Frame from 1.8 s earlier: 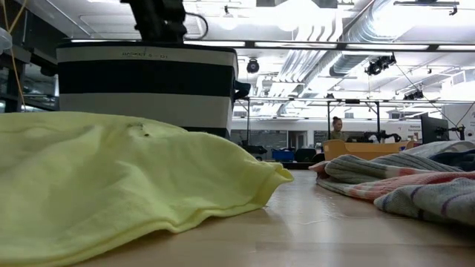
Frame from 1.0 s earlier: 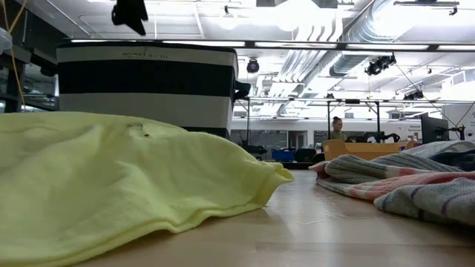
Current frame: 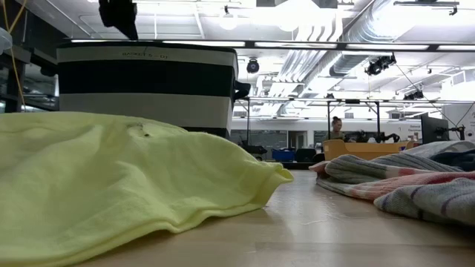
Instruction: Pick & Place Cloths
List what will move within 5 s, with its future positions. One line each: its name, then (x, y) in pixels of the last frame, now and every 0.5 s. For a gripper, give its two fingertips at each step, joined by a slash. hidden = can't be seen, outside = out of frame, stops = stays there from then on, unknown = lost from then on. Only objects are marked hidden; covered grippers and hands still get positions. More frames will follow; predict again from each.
yellow cloth: (119, 178) (119, 178) (119, 178) (119, 178) (119, 178) (119, 179) (117, 179) (113, 177) (110, 165) (125, 110) (150, 54)
robot's left gripper: (139, 26)/(137, 5) (139, 59)/(134, 45) (138, 91)/(139, 81) (143, 105)/(149, 99) (140, 105)/(146, 98) (135, 118)/(138, 114) (134, 121)/(136, 119) (134, 120)/(134, 120) (144, 91)/(144, 91) (153, 26)/(153, 26) outside

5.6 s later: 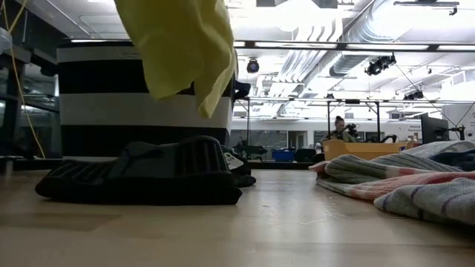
yellow cloth: (176, 15) (195, 7) (208, 0) (197, 1) (178, 2) (157, 15) (150, 38) (147, 63) (149, 96) hidden hidden
robot's left gripper: outside outside outside outside outside outside outside outside (149, 33)/(149, 33) (157, 64)/(157, 64) (158, 85)/(158, 85)

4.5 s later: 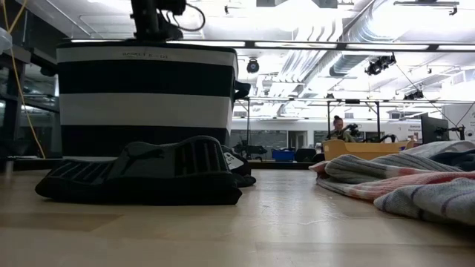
robot's left gripper: (157, 64)/(157, 64) (158, 85)/(158, 85) (159, 96)/(161, 95) (156, 91)/(166, 88) (155, 65)/(164, 60) (156, 34)/(163, 26) outside (180, 21)/(179, 6) (186, 2)/outside (183, 32)/(175, 13) (187, 70)/(191, 55)
robot's right gripper: outside outside outside outside outside outside outside outside outside outside/(337, 15) outside/(335, 19)

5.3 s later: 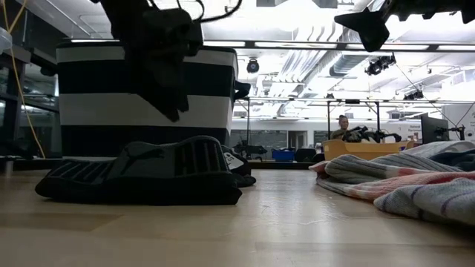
black Puma garment: (151, 174) (151, 174) (151, 174) (151, 174) (148, 174) (134, 173) (127, 171) (104, 150) (95, 98) (82, 36) (19, 11)
robot's left gripper: (180, 101)/(189, 91) (173, 123)/(182, 116) (184, 118)/(189, 116) (182, 123)/(199, 117) (181, 144)/(198, 141) (183, 157)/(182, 157) (182, 160)/(181, 160) (156, 111)/(155, 111) (128, 24)/(127, 23) outside outside

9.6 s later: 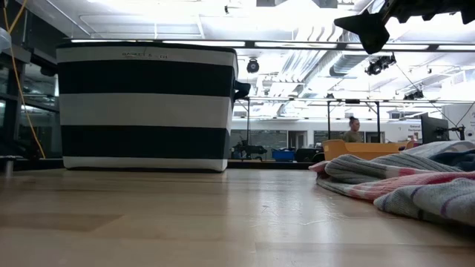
robot's left gripper: outside outside outside outside (148, 1)/outside (162, 6)/outside (171, 9)/outside (159, 14)/outside (142, 11)/outside (135, 6)/outside (146, 7)/outside
robot's right gripper: outside/(335, 23) outside/(335, 23) outside/(335, 23) outside/(335, 23) outside/(335, 23) outside/(335, 23) outside/(355, 0) outside/(341, 15) outside/(335, 32) (341, 9)/(340, 46) (354, 43)/(371, 68)

